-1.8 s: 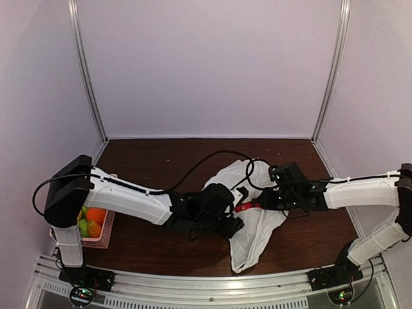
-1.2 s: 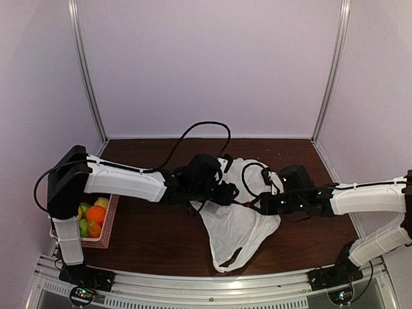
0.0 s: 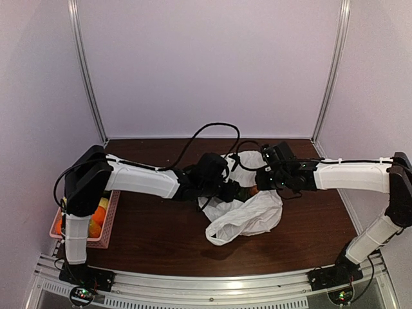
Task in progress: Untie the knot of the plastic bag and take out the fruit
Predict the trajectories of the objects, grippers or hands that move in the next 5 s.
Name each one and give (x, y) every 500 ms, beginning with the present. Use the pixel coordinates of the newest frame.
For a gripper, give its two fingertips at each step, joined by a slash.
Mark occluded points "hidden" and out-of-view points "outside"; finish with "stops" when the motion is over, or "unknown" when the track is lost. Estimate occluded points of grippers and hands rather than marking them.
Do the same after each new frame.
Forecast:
dark green avocado: (241, 194) (241, 194) (241, 193) (241, 193) (241, 194) (243, 194) (242, 193) (240, 192) (231, 190) (207, 190) (158, 182)
robot's left gripper: (230, 184)/(240, 189) (231, 182)/(244, 187) (235, 182)/(242, 185) (231, 179)/(238, 182) (234, 181)/(246, 186) (234, 183)/(248, 189) (234, 182)/(248, 188) (233, 183)/(246, 188) (227, 176)/(240, 182) (212, 178)/(224, 184) (147, 173)/(159, 174)

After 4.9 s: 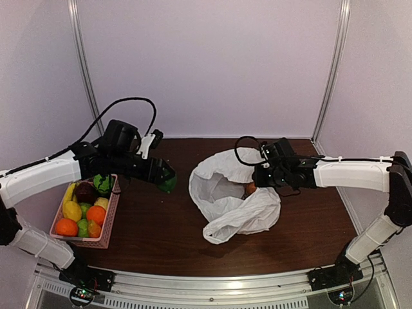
white plastic bag: (235, 194) (237, 194) (239, 193) (240, 192) (240, 192) (240, 193) (239, 194) (236, 195) (233, 198) (232, 201) (230, 204)
dark green avocado: (165, 180) (134, 186) (103, 193) (77, 198) (79, 200) stops
bunch of red lychees: hidden hidden hidden hidden hidden hidden hidden (254, 203) (252, 205) (250, 207) (247, 209)
robot's left gripper: (162, 172)/(174, 174) (102, 174)/(115, 170) (71, 190)/(85, 182) (65, 198)/(79, 190) (65, 200)/(81, 191) (64, 200)/(82, 190) (67, 180)/(84, 171) (152, 160)/(169, 164) (195, 159)/(211, 168) (209, 162)/(221, 170) (214, 168)/(214, 168)
robot's right gripper: (253, 177)/(258, 177) (254, 177)/(260, 177) (257, 175)/(262, 175) (263, 173)/(268, 173) (263, 175)/(268, 175) (262, 175)/(267, 175) (262, 174)/(267, 174) (257, 177)/(262, 177) (246, 185)/(251, 184) (244, 186)/(248, 185) (249, 173)/(254, 172)

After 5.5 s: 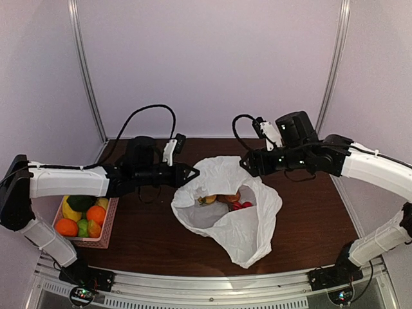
white plastic bag: (230, 205) (229, 208) (231, 210) (232, 212) (232, 213) (232, 213) (231, 213) (234, 212) (239, 211) (234, 215) (228, 221)
bunch of red lychees: (241, 211) (241, 212) (237, 218) (237, 220) (237, 220) (237, 219) (236, 218) (235, 213) (234, 209) (230, 220) (225, 201)
robot's left gripper: (199, 172)/(199, 172) (194, 169)/(194, 169) (191, 168)/(191, 168) (186, 171)/(186, 171) (189, 174)/(189, 174) (190, 175)/(190, 175) (190, 178)/(190, 178) (189, 178)/(189, 178) (197, 164)/(197, 164) (196, 166)/(196, 166) (193, 163)/(197, 163)
robot's right gripper: (240, 163)/(259, 158) (219, 188)/(233, 182) (233, 225)/(253, 217) (250, 245)/(271, 236) (224, 216)/(243, 209) (222, 207)/(234, 202) (224, 206)/(233, 202) (232, 196)/(233, 195) (225, 190)/(226, 190) (217, 210)/(218, 210) (216, 177)/(217, 177)

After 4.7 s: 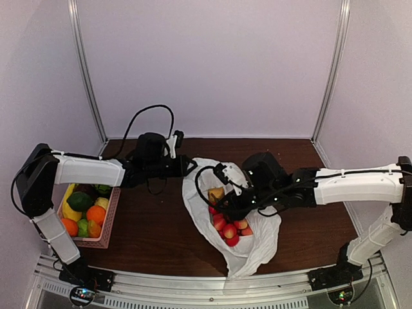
white plastic bag: (232, 216) (225, 225) stops
bunch of red lychees: (229, 223) (223, 187) (223, 190) (221, 197) (220, 199) (218, 200) (215, 200) (167, 187) (109, 180) (91, 188) (94, 189)
robot's left gripper: (195, 165)/(197, 165) (181, 153)/(194, 155) (180, 139)/(192, 146) (215, 150)/(218, 156) (218, 151)/(219, 154) (218, 157)/(218, 157) (216, 162)/(216, 162) (164, 148)/(164, 148) (101, 149)/(102, 149) (88, 159)/(89, 159) (90, 163)/(91, 163)
robot's right gripper: (217, 207)/(218, 206) (218, 156)/(219, 155) (217, 161)/(218, 160) (212, 173)/(212, 173) (211, 172)/(211, 172) (211, 171)/(212, 170) (214, 170)/(225, 161) (233, 163)/(254, 159) (247, 166)/(268, 165) (251, 168)/(271, 168) (252, 168)/(272, 169)

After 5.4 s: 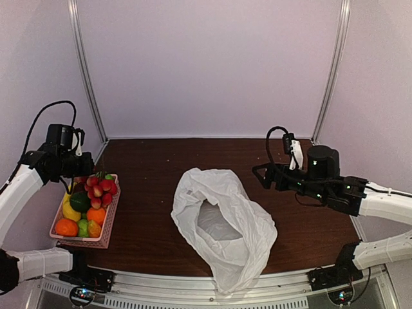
dark green avocado: (80, 201) (80, 201) (80, 201) (80, 201) (80, 201) (80, 201) (80, 201) (88, 196) (102, 187) (113, 180) hidden
bunch of red lychees: (97, 189) (111, 193) (126, 208) (126, 208) (126, 208) (127, 211) (128, 214) (134, 214) (145, 213) (149, 213) (149, 213)
pink basket of fruit: (86, 211) (86, 211) (86, 211) (86, 211) (86, 211) (86, 211) (86, 211) (94, 207) (109, 198) (120, 191) (120, 190)
robot's left gripper: (88, 166)/(93, 165) (87, 169)/(96, 167) (95, 165)/(111, 164) (107, 182)/(116, 179) (114, 184)/(122, 182) (114, 187)/(121, 187) (109, 195)/(116, 194) (115, 195)/(116, 195) (136, 188)/(136, 188) (144, 178)/(150, 179) (145, 173)/(154, 176)

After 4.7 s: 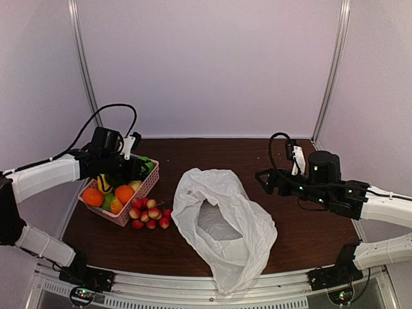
bunch of red lychees: (149, 213) (149, 213) (149, 213) (149, 214) (147, 211) (141, 191) (125, 173) (127, 176) (129, 176) (130, 175) (132, 174)
robot's left gripper: (138, 168)/(149, 171) (158, 189)/(166, 193) (163, 198)/(170, 203) (166, 203)/(170, 207) (167, 198)/(168, 198) (155, 168)/(155, 168) (129, 142)/(129, 142) (126, 151)/(126, 151) (129, 152)/(129, 152) (128, 154)/(133, 154) (120, 152)/(136, 152)
robot's right gripper: (256, 174)/(276, 175) (256, 174)/(276, 175) (262, 170)/(281, 172) (261, 171)/(280, 173) (262, 171)/(281, 173) (264, 170)/(283, 173) (266, 169)/(285, 172) (267, 170)/(285, 173) stops

